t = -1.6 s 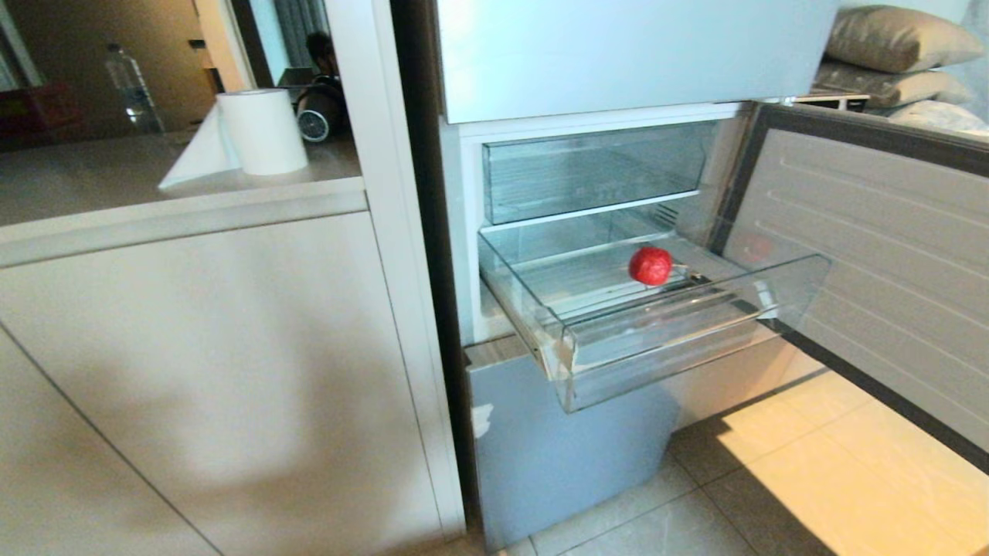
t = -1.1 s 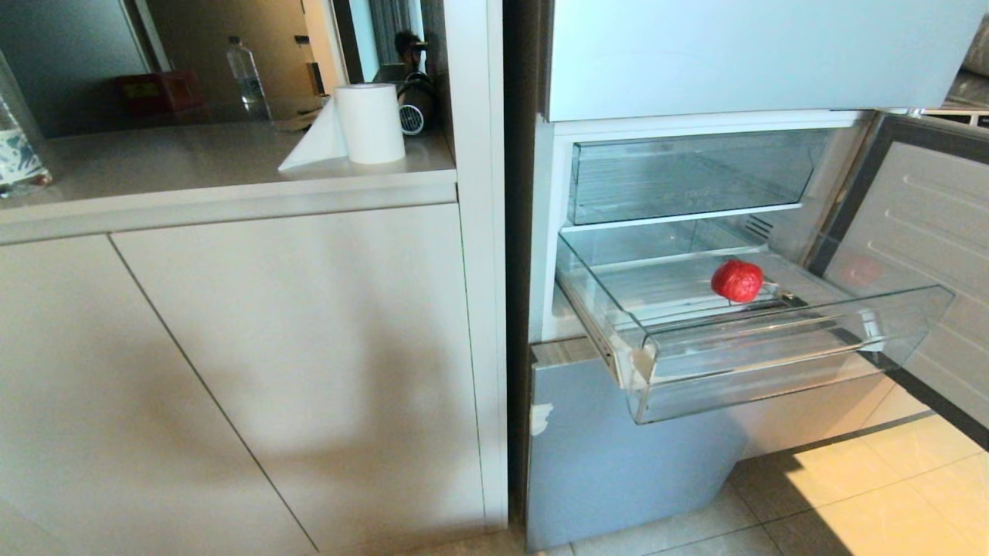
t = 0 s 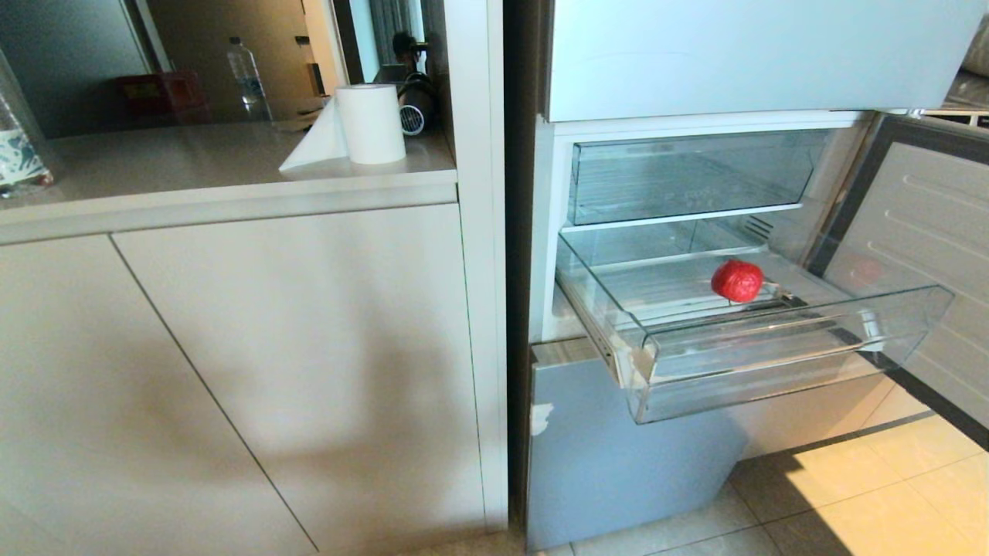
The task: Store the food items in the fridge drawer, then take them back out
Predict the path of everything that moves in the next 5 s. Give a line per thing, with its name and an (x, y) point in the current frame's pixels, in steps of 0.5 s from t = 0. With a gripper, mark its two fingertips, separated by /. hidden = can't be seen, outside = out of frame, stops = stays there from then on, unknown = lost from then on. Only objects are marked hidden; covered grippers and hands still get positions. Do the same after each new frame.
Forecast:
red round food item: (737, 281) (744, 290) (752, 298) (759, 305) (760, 306) (760, 306) (760, 306) (760, 306) (760, 306) (763, 307) (788, 298)
clear plastic fridge drawer: (737, 317) (747, 328) (756, 340) (765, 350) stops
silver fridge door: (943, 275) (949, 281) (956, 288) (962, 293) stops
robot's right gripper: outside outside outside outside outside (919, 311)/(928, 312) (784, 287)/(838, 289) (741, 285)/(802, 287) (730, 289)/(793, 292) (735, 296)/(784, 299) (742, 284)/(786, 287)

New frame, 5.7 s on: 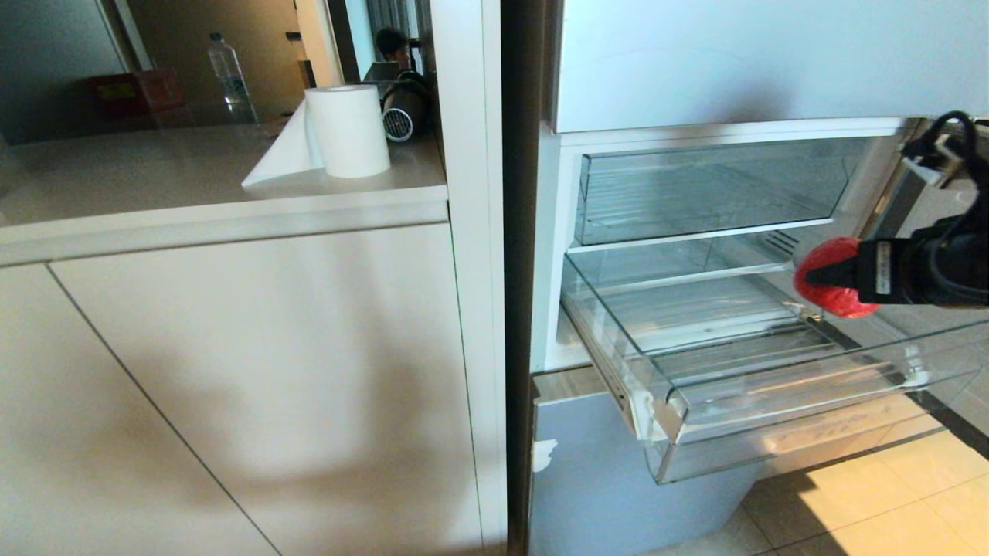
clear plastic fridge drawer: (766, 352) (766, 352) (766, 352) (766, 352) (766, 352) (716, 344) (604, 330) (521, 326) stops
silver fridge door: (963, 293) (963, 293) (963, 293) (963, 293) (963, 293) (930, 287) (857, 274) (806, 263) stops
robot's right gripper: (807, 270)/(868, 272) outside outside outside outside outside outside outside outside outside outside

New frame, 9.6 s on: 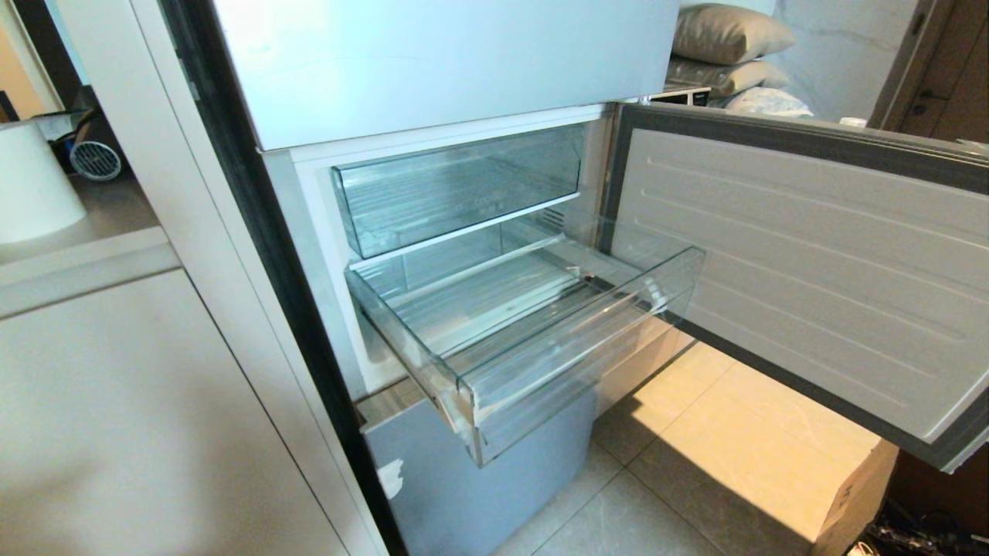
clear plastic fridge drawer: (519, 326) (519, 326) (519, 326) (507, 316) (488, 299) stops
robot's right gripper: outside (879, 478)/(881, 478) (697, 353)/(698, 353) (591, 324)/(592, 323) (570, 269)/(571, 270) (627, 280)/(628, 280) (941, 393)/(942, 393) outside outside stops

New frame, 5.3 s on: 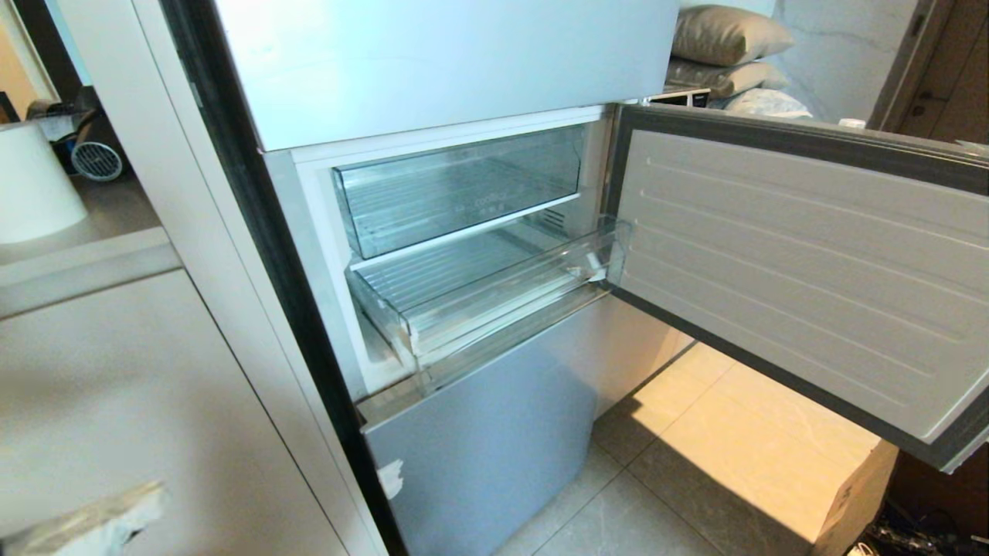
clear plastic fridge drawer: (482, 295) (482, 295) (482, 295) (471, 282) (466, 277) stops
robot's left gripper: (153, 465)/(156, 467) (361, 410)/(363, 411) (427, 381)/(429, 382) (427, 329)/(430, 329) (410, 302)/(413, 302) (400, 242)/(403, 242) (109, 145)/(113, 144) outside outside stops

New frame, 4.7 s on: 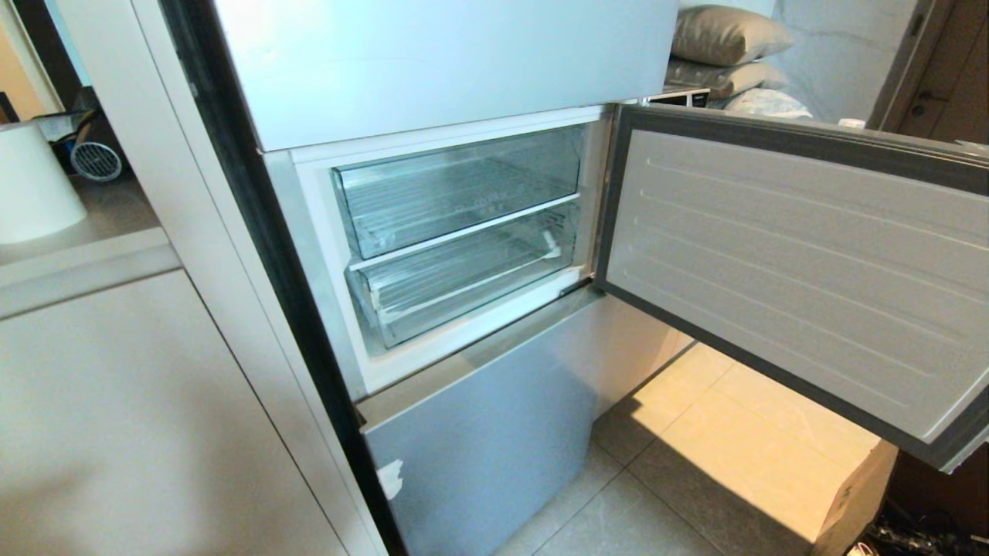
silver fridge door: (804, 263) (804, 263) (804, 263) (804, 263) (802, 266) (799, 280) (793, 298) (781, 314) (756, 327) (690, 320) (591, 290)
robot's right gripper: outside outside outside outside outside outside outside outside (856, 233)/(856, 235) (616, 235)/(617, 236) (584, 249)/(585, 250)

